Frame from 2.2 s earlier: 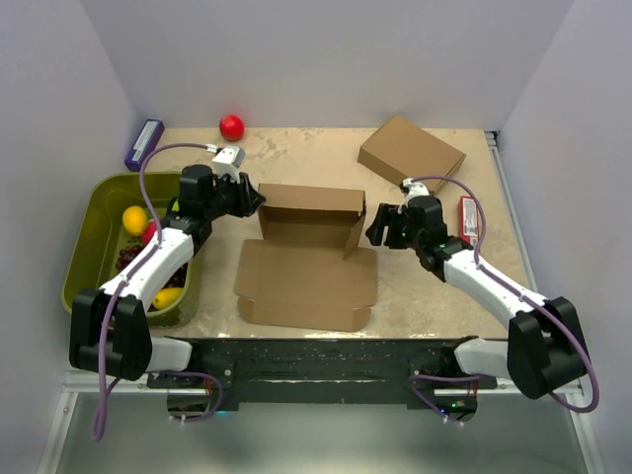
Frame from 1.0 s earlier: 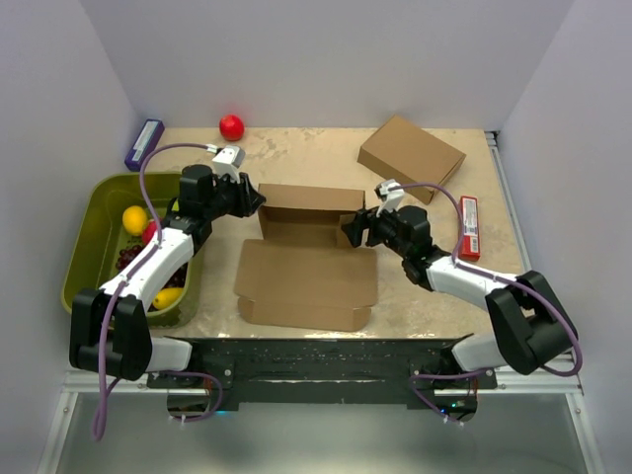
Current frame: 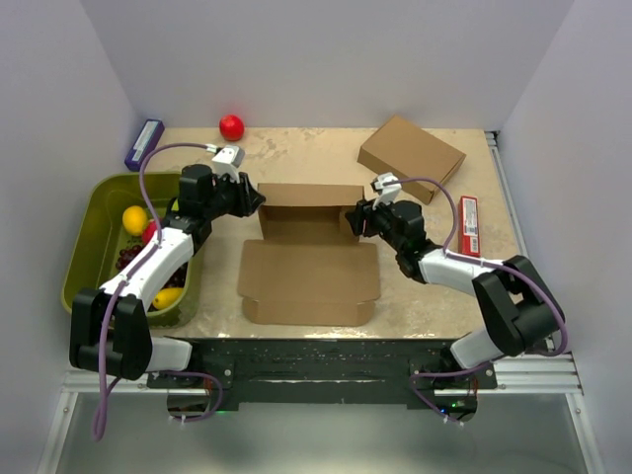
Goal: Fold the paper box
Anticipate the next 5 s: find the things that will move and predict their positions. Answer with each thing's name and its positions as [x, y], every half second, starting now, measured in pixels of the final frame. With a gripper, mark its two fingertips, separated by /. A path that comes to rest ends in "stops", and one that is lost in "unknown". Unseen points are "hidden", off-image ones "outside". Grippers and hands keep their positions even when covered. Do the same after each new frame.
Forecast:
brown cardboard box with hinged lid: [309, 257] [311, 255] [314, 253] [316, 252] [316, 252] [316, 252] [316, 251] [317, 251] [319, 249] [329, 245] [334, 257]
robot's left gripper: [259, 198]/[265, 199] [259, 198]/[265, 199] [261, 199]/[266, 200] [263, 199]/[268, 201] [263, 200]/[269, 202] [264, 200]/[270, 202] [266, 202]/[271, 204] [267, 202]/[272, 204] [259, 216]/[277, 222] [250, 197]/[272, 212] [271, 192]/[291, 214]
robot's right gripper: [346, 214]/[360, 208] [349, 208]/[359, 205] [355, 203]/[360, 202] [359, 200]/[363, 200] [354, 204]/[364, 203] [355, 210]/[363, 210] [363, 210]/[364, 210] [367, 211]/[368, 211] [373, 212]/[374, 212] [382, 200]/[383, 200] [379, 211]/[380, 211]

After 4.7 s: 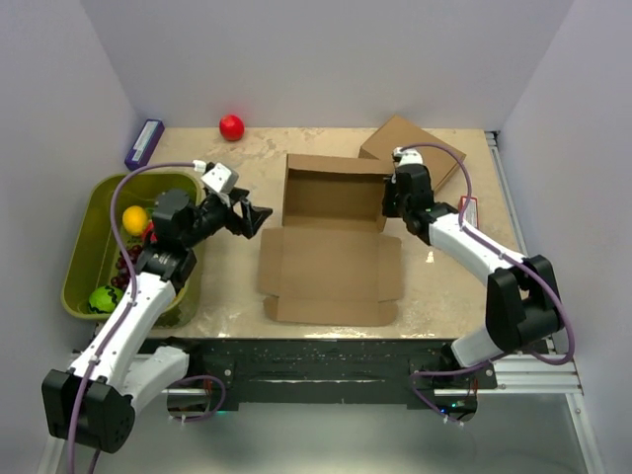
brown cardboard box with hinged lid: [333, 244] [334, 264] [334, 270] [329, 270] [323, 272] [320, 270] [320, 270] [320, 270] [320, 269] [328, 248] [335, 222]
robot's left gripper: [249, 192]/[271, 209] [275, 182]/[299, 205] [256, 201]/[286, 212] [271, 213]/[276, 215] [264, 219]/[264, 219] [263, 215]/[293, 224] [261, 199]/[293, 216] [292, 187]/[313, 214] [300, 186]/[309, 198] [284, 180]/[284, 180] [261, 191]/[261, 191]
robot's right gripper: [384, 202]/[385, 202] [378, 216]/[378, 216] [377, 216]/[378, 216] [373, 216]/[374, 216] [365, 219]/[366, 219] [351, 220]/[370, 218] [341, 215]/[370, 210] [371, 197]/[402, 195] [379, 203]/[410, 201] [380, 205]/[411, 203] [389, 196]/[420, 197]

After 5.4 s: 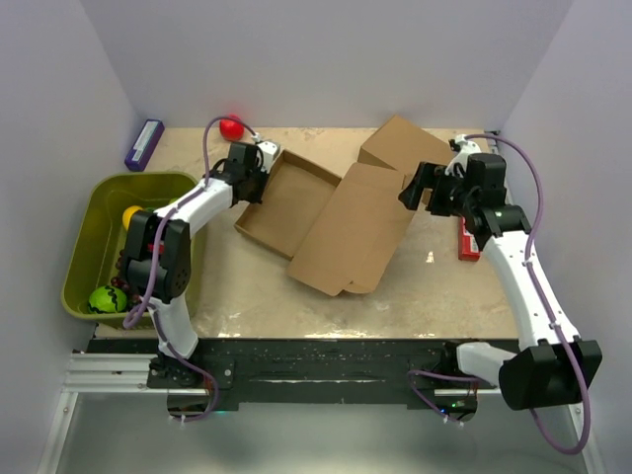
brown cardboard box with hinged lid: [331, 220] [334, 222] [336, 223] [337, 217] [324, 210] [313, 216] [311, 233] [309, 241] [310, 241] [311, 241] [312, 220]
robot's left gripper: [258, 194]/[258, 194] [260, 196]/[260, 196] [264, 198]/[264, 198] [252, 178]/[278, 187] [270, 136]/[295, 156] [264, 132]/[283, 156] [259, 147]/[273, 168] [272, 161]/[283, 177] [283, 171]/[287, 176] [289, 177]/[289, 177] [275, 165]/[275, 165]
robot's right gripper: [401, 196]/[431, 199] [396, 215]/[422, 220] [390, 227]/[397, 228] [398, 210]/[398, 210] [380, 190]/[380, 190] [357, 179]/[357, 179] [350, 191]/[351, 191] [347, 195]/[347, 195] [346, 195]/[346, 195] [341, 193]/[353, 180] [393, 157]/[419, 150]

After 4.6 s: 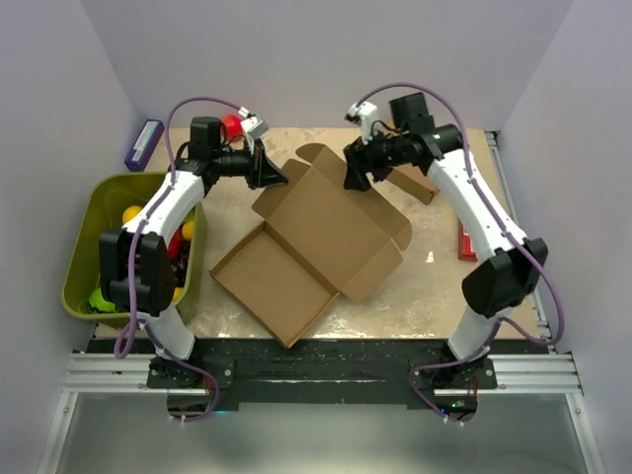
brown cardboard box with hinged lid: [312, 241] [312, 215] [309, 209] [309, 207] [309, 207] [307, 205] [307, 203] [318, 205] [328, 207] [338, 211] [337, 213]
robot's left gripper: [288, 178]/[288, 178] [273, 160]/[273, 160] [268, 157]/[268, 157] [268, 156]/[268, 156] [268, 156]/[268, 156] [267, 155]/[267, 155] [267, 154]/[267, 154] [273, 138]/[273, 138] [290, 161]/[290, 161] [292, 178]/[292, 178] [280, 184]/[299, 190]
robot's right gripper: [347, 184]/[362, 169] [393, 165]/[414, 161] [398, 182]/[420, 179] [386, 195]/[407, 194] [373, 205]/[392, 202] [373, 203]/[381, 201] [374, 196]/[374, 196] [384, 155]/[384, 155] [390, 171]/[390, 171] [393, 188]/[394, 188] [393, 188]/[393, 188]

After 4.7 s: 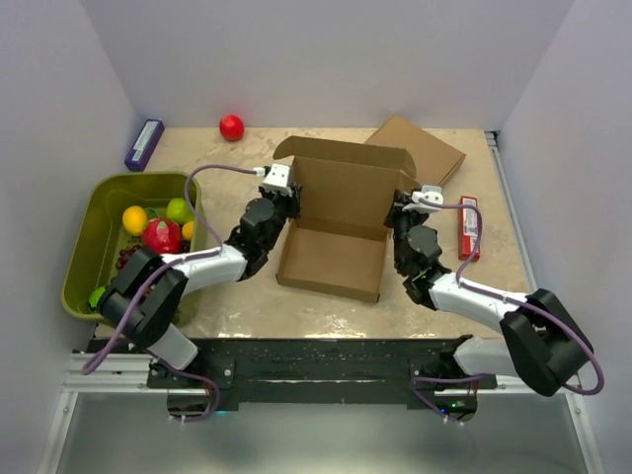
brown cardboard box with hinged lid: [341, 215] [333, 211] [326, 207] [324, 204] [322, 205] [320, 205] [324, 202] [330, 196] [330, 201] [329, 216] [331, 219]
robot's left gripper: [292, 182]/[301, 184] [267, 187]/[291, 194] [251, 156]/[279, 165] [251, 143]/[279, 153] [257, 127]/[277, 142] [265, 137]/[276, 145] [281, 146]/[281, 146] [289, 146]/[289, 146] [288, 166]/[288, 166] [284, 187]/[284, 187] [283, 201]/[283, 201]
robot's right gripper: [397, 190]/[397, 190] [390, 188]/[390, 188] [385, 189]/[385, 189] [384, 189]/[384, 189] [381, 190]/[381, 190] [379, 192]/[379, 192] [381, 190]/[381, 190] [384, 173]/[385, 173] [387, 182]/[387, 182] [383, 195]/[384, 195] [380, 211]/[380, 211]

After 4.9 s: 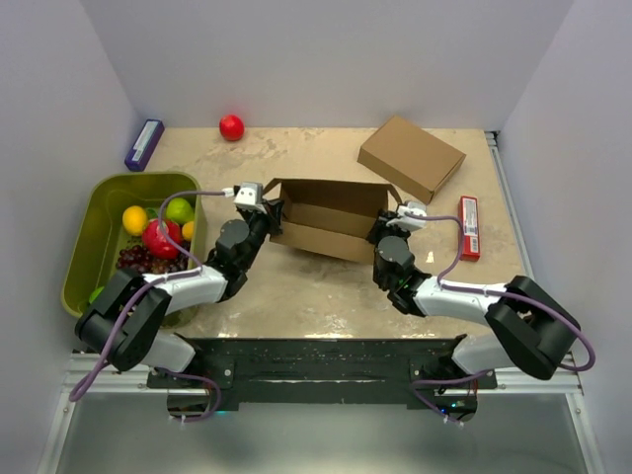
brown cardboard box with hinged lid: [331, 218] [334, 224] [338, 229] [339, 232] [339, 232] [340, 232] [340, 233] [340, 233] [339, 235] stops
robot's left gripper: [283, 201]/[283, 201] [285, 215]/[286, 215] [274, 237]/[294, 244] [264, 243]/[287, 253] [269, 197]/[290, 206] [289, 197]/[304, 202] [294, 211]/[307, 215] [294, 224]/[306, 227] [294, 230]/[305, 233] [293, 234]/[305, 237] [292, 236]/[305, 239]
robot's right gripper: [380, 210]/[380, 210] [373, 220]/[389, 225] [364, 239]/[393, 240] [361, 247]/[392, 238] [354, 213]/[387, 203] [362, 204]/[388, 202] [359, 217]/[383, 217] [359, 224]/[381, 225] [359, 234]/[381, 236] [360, 238]/[382, 241] [363, 244]/[384, 247]

